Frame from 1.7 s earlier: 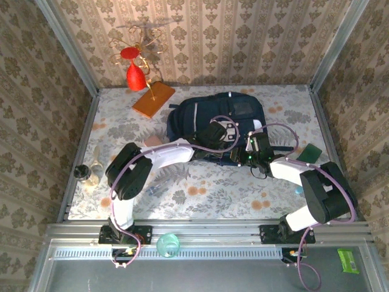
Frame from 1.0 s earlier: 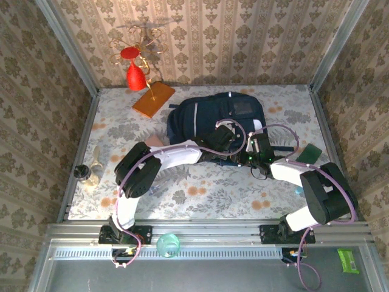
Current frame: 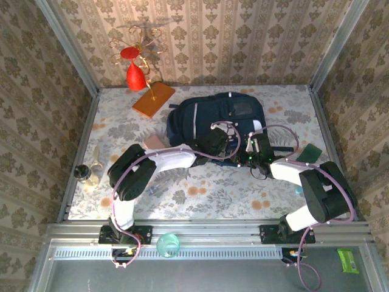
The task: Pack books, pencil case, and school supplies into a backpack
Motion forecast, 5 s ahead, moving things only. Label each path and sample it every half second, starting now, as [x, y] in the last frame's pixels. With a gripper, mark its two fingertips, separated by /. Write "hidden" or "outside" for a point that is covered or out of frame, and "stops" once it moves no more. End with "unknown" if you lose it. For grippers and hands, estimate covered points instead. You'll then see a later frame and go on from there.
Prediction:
left gripper: [228, 152]/[225, 159] [224, 153]/[222, 159] [222, 153]/[220, 159] [217, 154]/[215, 160] [209, 152]/[206, 160] [209, 153]/[206, 162] [213, 158]/[210, 166] [216, 159]/[212, 167] [212, 153]/[208, 164] [209, 147]/[204, 161] [212, 146]/[206, 161]
right gripper: [232, 154]/[231, 159] [231, 154]/[230, 159] [231, 154]/[230, 159] [235, 152]/[234, 157] [240, 150]/[238, 155] [235, 149]/[234, 154] [228, 148]/[227, 154] [232, 149]/[231, 154] [238, 141]/[236, 146] [243, 134]/[241, 138] [239, 135]/[236, 142]

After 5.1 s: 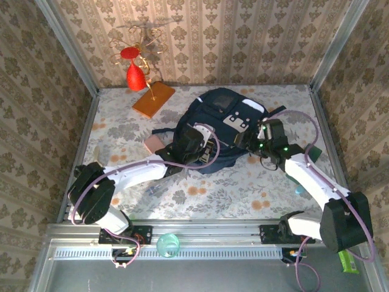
navy blue backpack: [221, 130] [223, 130] [225, 130] [226, 131] [228, 134] [229, 135] [229, 136] [227, 137] stops
left gripper: [213, 146]/[207, 161] [212, 147]/[206, 162] [210, 148]/[204, 163] [203, 145]/[198, 160] [203, 144]/[198, 160] [206, 147]/[201, 163] [205, 149]/[201, 166] [199, 147]/[196, 164] [196, 145]/[193, 162] stops
right gripper: [237, 136]/[235, 143] [239, 138]/[237, 144] [241, 140]/[238, 145] [243, 136]/[241, 142] [239, 147]/[236, 153] [242, 155]/[240, 161] [252, 154]/[250, 159] [255, 148]/[253, 154] [250, 146]/[249, 153] [233, 151]/[234, 160] [215, 156]/[219, 167]

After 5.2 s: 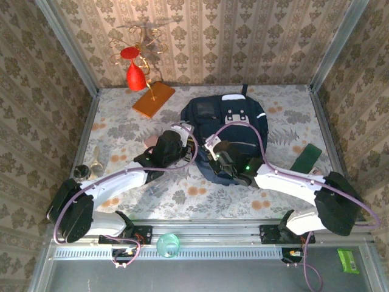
navy blue backpack: [226, 138] [224, 138] [222, 138] [219, 137] [219, 138] [219, 138] [218, 138] [218, 139] [217, 139] [214, 139] [212, 135]
pink pencil case: [158, 149] [158, 150] [159, 151] [159, 152] [160, 152] [161, 152] [167, 149] [173, 144] [183, 140] [207, 134] [207, 130]
left gripper: [195, 144]/[192, 161] [192, 143]/[189, 158] [189, 143]/[187, 156] [185, 142]/[184, 153] [176, 144]/[173, 156] [171, 144]/[167, 158] [175, 141]/[173, 154] [179, 138]/[180, 148] [187, 134]/[190, 142] [207, 126]/[213, 136] [202, 124]/[208, 134]
right gripper: [208, 158]/[213, 170] [206, 153]/[210, 164] [204, 147]/[207, 157] [201, 142]/[204, 150] [203, 136]/[205, 144] [203, 132]/[205, 140] [202, 128]/[204, 135] [201, 122]/[202, 129] [200, 116]/[201, 123] [199, 105]/[200, 112] [195, 106]/[196, 113]

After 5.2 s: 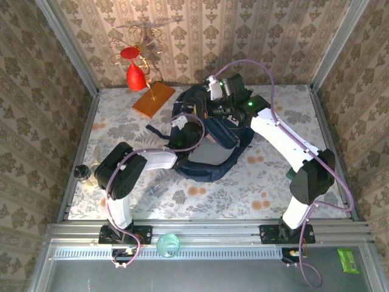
dark green flat case: [304, 164] [304, 164] [304, 164] [304, 164] [304, 164] [304, 164] [303, 161] [293, 155] [287, 155] [286, 156] [273, 150]
left gripper: [199, 123]/[205, 133] [206, 133]/[210, 141] [213, 143]/[214, 150] [215, 141]/[216, 146] [214, 136]/[215, 141] [213, 135]/[214, 141] [212, 134]/[213, 139] [211, 133]/[213, 138] [217, 133]/[218, 138] [218, 133]/[219, 138] [218, 130]/[219, 135]
right gripper: [194, 106]/[196, 113] [194, 110]/[195, 116] [194, 114]/[195, 119] [196, 112]/[197, 118] [239, 114]/[237, 121] [281, 129]/[286, 139] [293, 142]/[307, 152] [282, 141]/[301, 151] [271, 142]/[296, 150] [272, 145]/[295, 151] [265, 137]/[271, 144]

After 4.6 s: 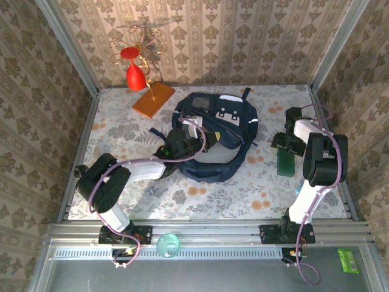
dark green flat case: [286, 156] [270, 149] [240, 165] [224, 156] [222, 146] hidden hidden hidden [217, 123] hidden hidden
left gripper: [218, 133]/[219, 138] [218, 129]/[219, 135] [221, 120]/[222, 125] [224, 109]/[226, 114] [221, 106]/[223, 112] [218, 104]/[220, 110] [216, 101]/[218, 107] [216, 102]/[217, 108] [214, 107]/[216, 113] [214, 138]/[215, 146] [197, 138]/[198, 149]
right gripper: [273, 145]/[295, 151] [263, 135]/[265, 142] [230, 158]/[231, 164] [216, 148]/[211, 160] [219, 134]/[211, 156] [216, 128]/[208, 147] [212, 123]/[205, 137] [213, 123]/[205, 138] [222, 135]/[213, 150] [235, 134]/[231, 145] [238, 127]/[236, 136]

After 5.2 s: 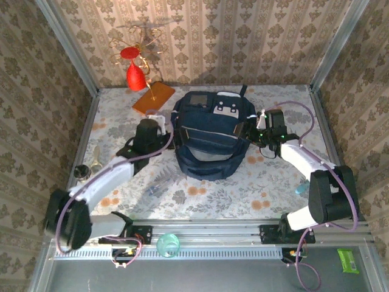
navy blue backpack: [213, 134] [215, 134] [218, 134] [220, 133] [221, 132] stops
left gripper: [187, 129]/[188, 141] [206, 143]/[206, 153] [216, 146]/[216, 155] [209, 141]/[210, 149] [200, 133]/[201, 141] [196, 130]/[197, 137] [197, 135]/[199, 141] [196, 138]/[198, 144] stops
right gripper: [237, 126]/[235, 134] [239, 118]/[237, 125] [239, 106]/[238, 115] [240, 113]/[239, 123] [242, 125]/[241, 135] [242, 130]/[241, 140] [224, 139]/[224, 150] [209, 154]/[210, 165] [218, 151]/[219, 161] [205, 161]/[208, 173] [203, 160]/[205, 171]

